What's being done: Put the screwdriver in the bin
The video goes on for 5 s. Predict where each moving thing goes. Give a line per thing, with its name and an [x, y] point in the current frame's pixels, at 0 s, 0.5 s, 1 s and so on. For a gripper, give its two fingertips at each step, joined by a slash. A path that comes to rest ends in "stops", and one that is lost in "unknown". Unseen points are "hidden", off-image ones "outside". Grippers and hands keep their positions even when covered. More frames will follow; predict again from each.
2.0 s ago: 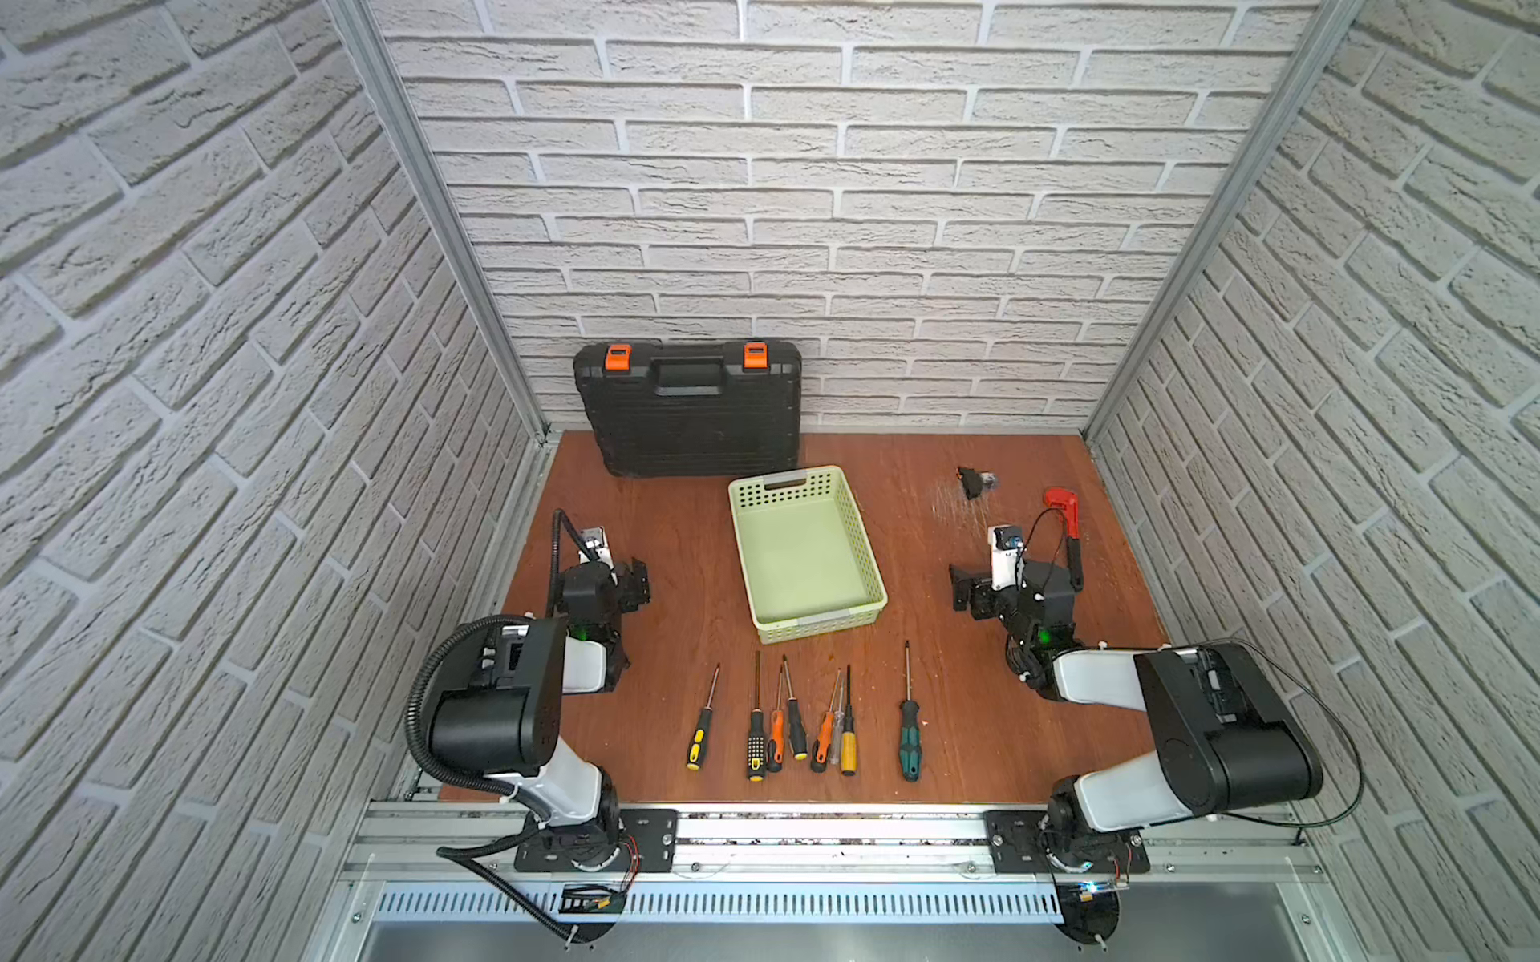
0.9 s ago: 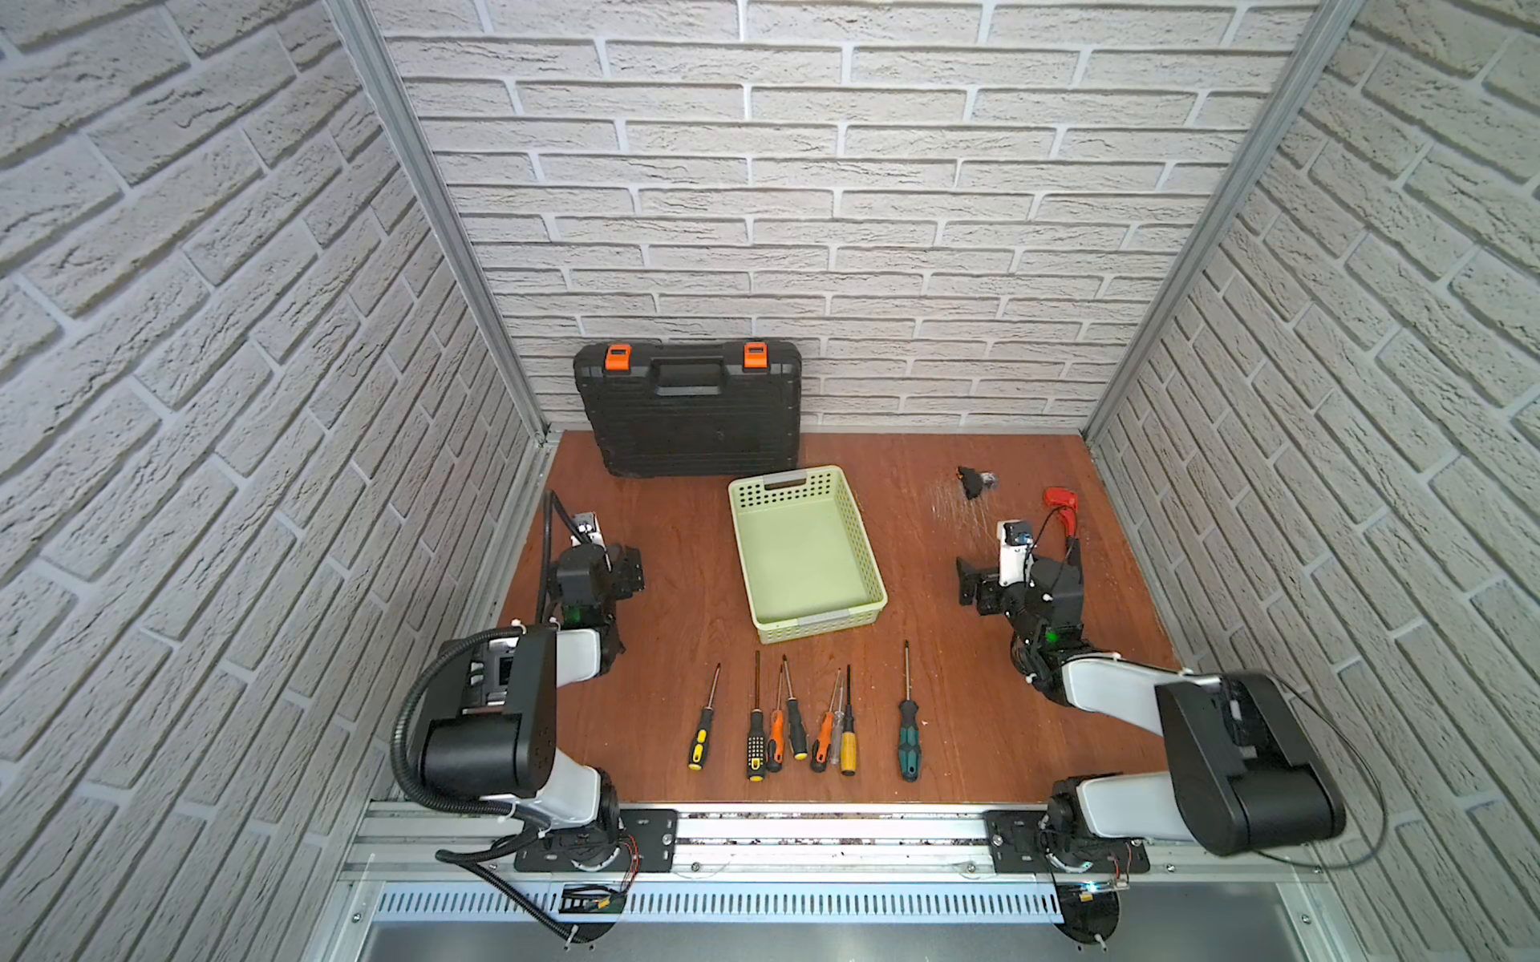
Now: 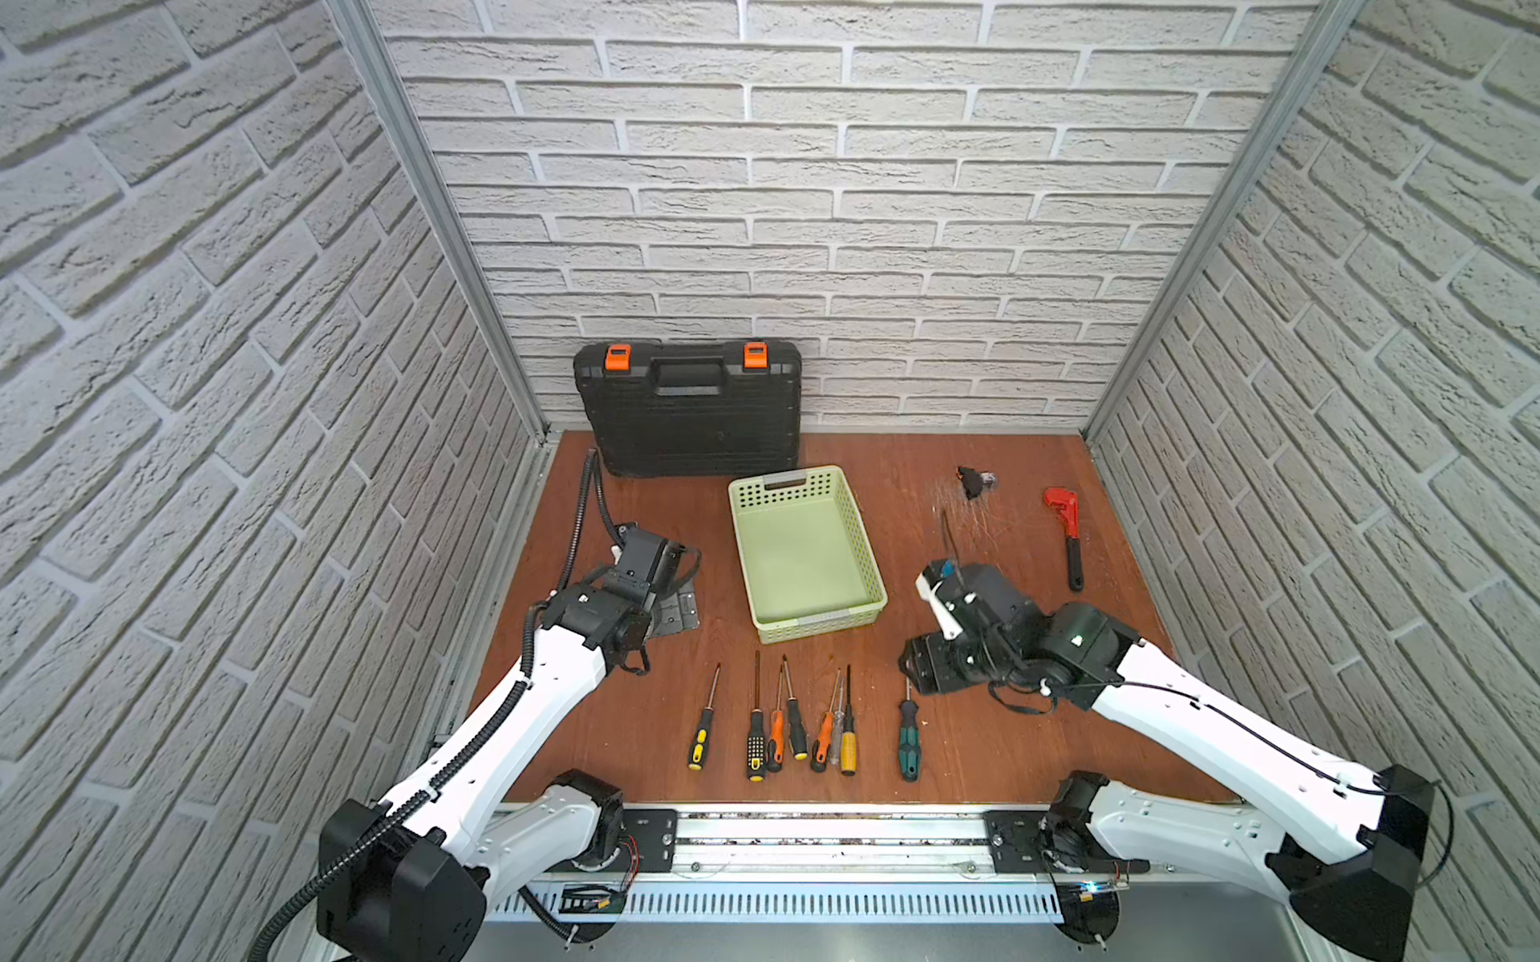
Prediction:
green-handled screwdriver: [910, 717] [910, 717] [910, 717] [910, 717] [925, 721] [946, 609] [843, 522] [831, 551] [828, 560] [832, 556] [819, 558]
robot's left gripper: [616, 620]/[678, 599] [620, 619]/[681, 599] [614, 617]/[675, 595] [611, 619]/[672, 596] [605, 611]/[667, 590] [582, 575]/[646, 551] [578, 597]/[641, 568] [578, 600]/[641, 571] [581, 598]/[644, 571] [593, 599]/[655, 574] [630, 625]/[686, 606]
robot's right gripper: [902, 657]/[943, 648] [902, 729]/[946, 729] [891, 729]/[924, 729] [892, 734]/[919, 733] [909, 739]/[924, 738] [938, 617]/[954, 618] [826, 538]/[838, 532] [823, 561]/[835, 557] [819, 578]/[832, 577] [822, 569]/[837, 566] [820, 554]/[836, 549]

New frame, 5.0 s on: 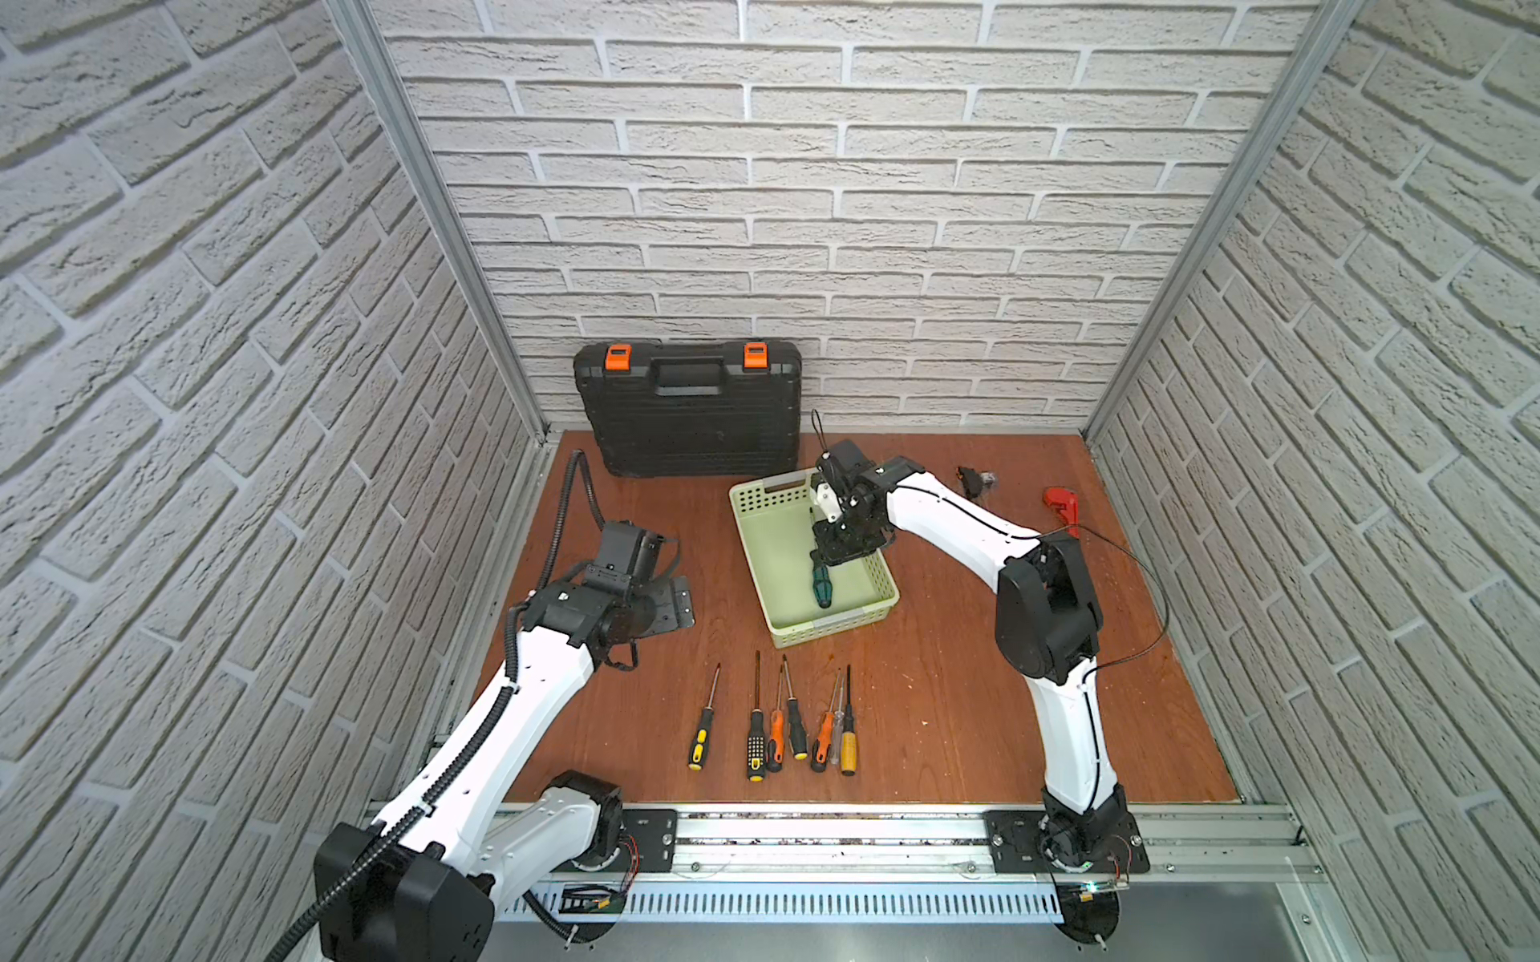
small yellow and black screwdriver: [703, 721] [703, 721] [703, 721] [703, 721] [708, 721] [706, 721] [734, 624] [780, 533] [790, 546] stops
robot's left gripper: [624, 622]/[682, 602] [687, 703]/[719, 697] [671, 752]/[711, 742] [690, 747]/[724, 737] [696, 749]/[722, 742] [698, 747]/[712, 742] [716, 630]/[729, 624] [781, 553]/[793, 550] [786, 571]/[798, 568] [793, 572]/[805, 569] [783, 568]/[811, 560]
robot's right gripper: [820, 556]/[837, 551] [879, 535]/[891, 532] [900, 560]/[909, 557] [893, 573]/[899, 572] [884, 607]/[888, 606] [891, 592]/[894, 592] [909, 557]/[913, 556] [900, 545]/[905, 544] [907, 550]/[914, 549] stops

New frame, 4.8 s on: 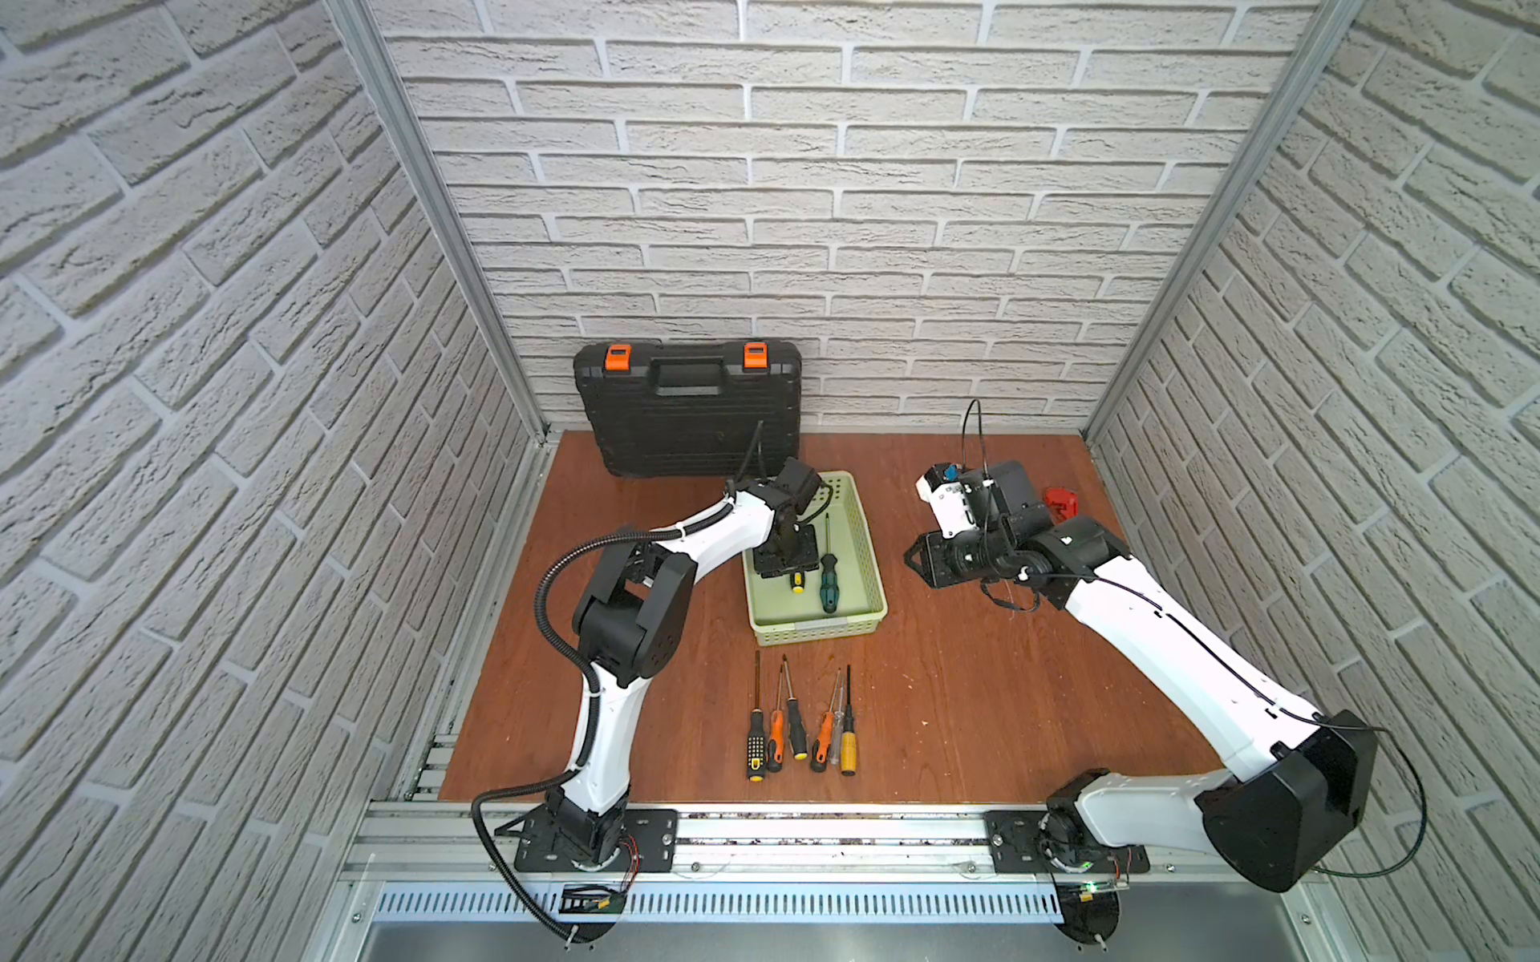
amber-handled screwdriver: [847, 724] [847, 724] [847, 724] [847, 724] [847, 724] [856, 724] [862, 724] [864, 724] [867, 722] [872, 720] [892, 723]
robot's left gripper: [785, 573]/[812, 566] [772, 552]/[802, 544] [689, 608]/[728, 598] [668, 623]/[707, 611] stops
robot's right gripper: [904, 556]/[918, 552] [915, 572]/[931, 569] [873, 699]/[903, 692] [835, 734]/[867, 728] [835, 735]/[861, 730] [844, 733]/[867, 727] [855, 737]/[879, 731] [853, 736]/[879, 730] [864, 734]/[883, 730] [873, 734]/[886, 732] [889, 731]/[900, 728]

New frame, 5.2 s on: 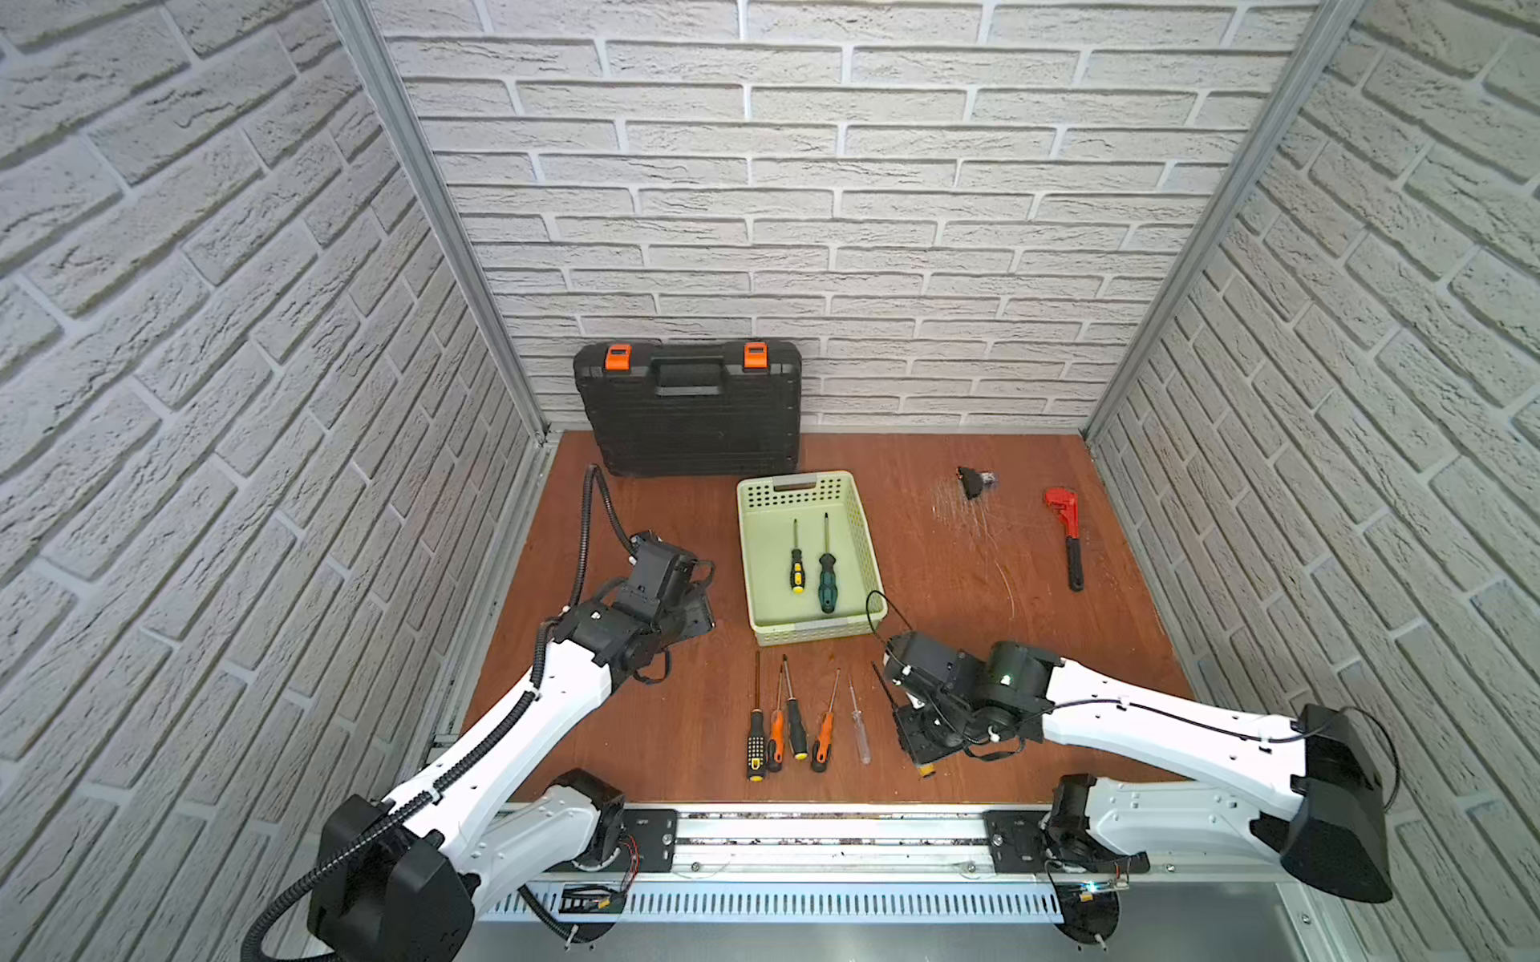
amber-handled screwdriver: [905, 726] [900, 637] [820, 565] stops
robot's left gripper: [665, 620]/[702, 602] [655, 603]/[690, 582] [647, 614]/[682, 591] [648, 614]/[683, 591] [646, 618]/[681, 595] [649, 629]/[684, 606] [698, 680]/[729, 666] [736, 754]/[770, 748] [730, 763]/[758, 756] [734, 760]/[757, 755] [715, 755]/[729, 749]
robot's right gripper: [903, 740]/[913, 735] [895, 655]/[906, 651] [814, 572]/[823, 570] [801, 577]/[811, 578] [802, 576]/[811, 576] [797, 575]/[815, 575] [793, 531]/[811, 531] [815, 564]/[831, 563] stops

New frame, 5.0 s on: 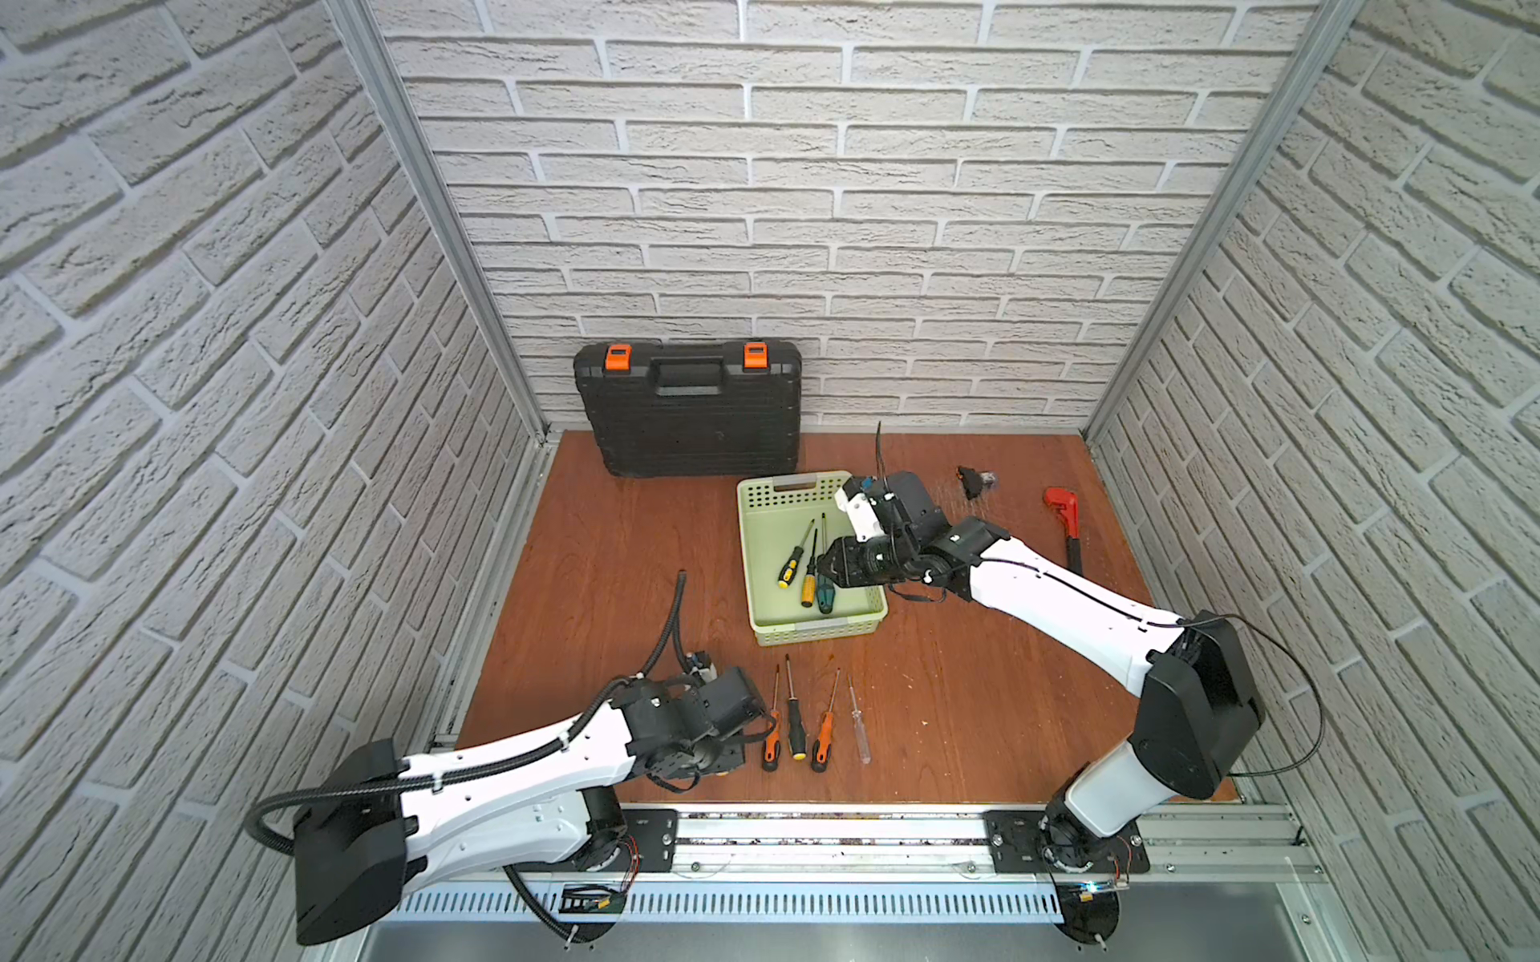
black screwdriver with yellow dots: [734, 719] [700, 605] [773, 520] [777, 543] [778, 556] stops
robot's left gripper: [715, 754]/[729, 749] [701, 621]/[716, 616] [761, 558]/[775, 556] [768, 579]/[781, 576] [769, 587]/[782, 585] [772, 591]/[785, 589] [773, 594]/[786, 592] [768, 567]/[798, 561] [751, 627]/[784, 628] [720, 653]/[754, 651] [708, 647]/[742, 642]
robot's right gripper: [816, 565]/[830, 564] [832, 560]/[847, 559] [842, 565]/[857, 564] [844, 577]/[859, 575] [842, 591]/[856, 588] [840, 596]/[854, 594] [835, 601]/[849, 598] [848, 604]/[865, 601] [850, 712]/[875, 702] [847, 736]/[871, 728] [849, 738]/[866, 732]

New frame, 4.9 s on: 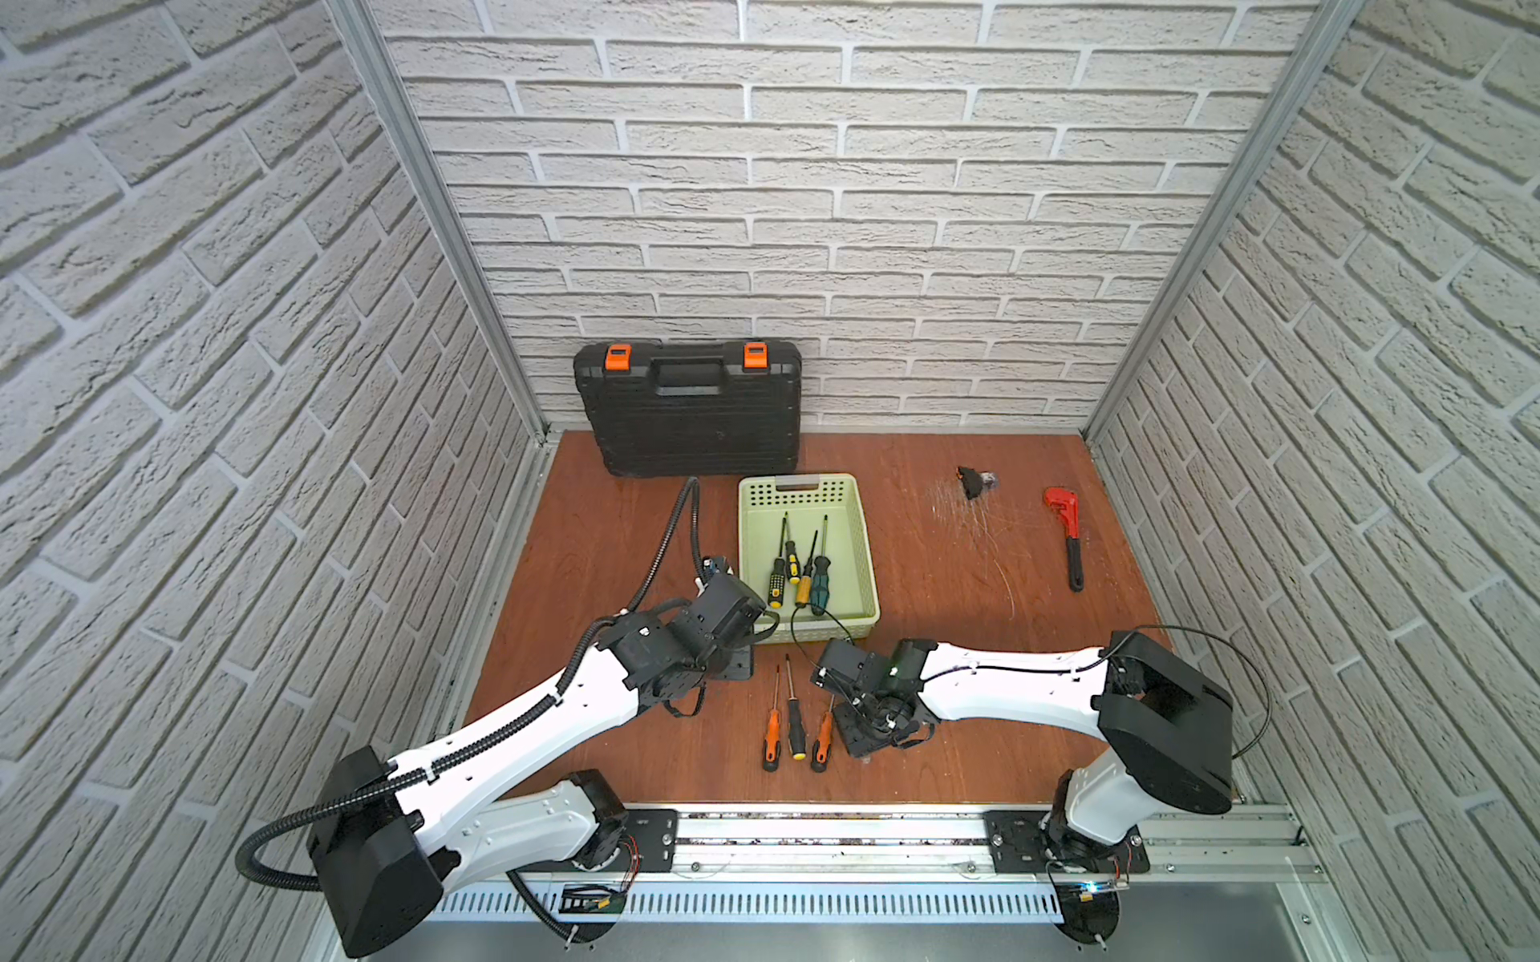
thin clear screwdriver: [859, 724] [867, 725] [891, 710] [856, 614] [833, 580] [833, 584] [833, 582] [836, 580] hidden hidden hidden
robot's left gripper: [712, 647]/[746, 643] [680, 639]/[714, 632] [662, 631]/[697, 623] [661, 620]/[697, 611] [650, 623]/[686, 613] [650, 627]/[686, 616] [654, 624]/[691, 611] [699, 672]/[726, 665] [744, 736]/[776, 733] [753, 737]/[780, 735] [760, 736]/[772, 735]
robot's right gripper: [849, 738]/[868, 731] [853, 737]/[860, 735] [899, 734]/[906, 732] [844, 613]/[851, 612] [826, 584]/[832, 583] [829, 597]/[835, 596] [826, 597]/[842, 595] [816, 559]/[832, 556] [807, 603]/[823, 599] stops

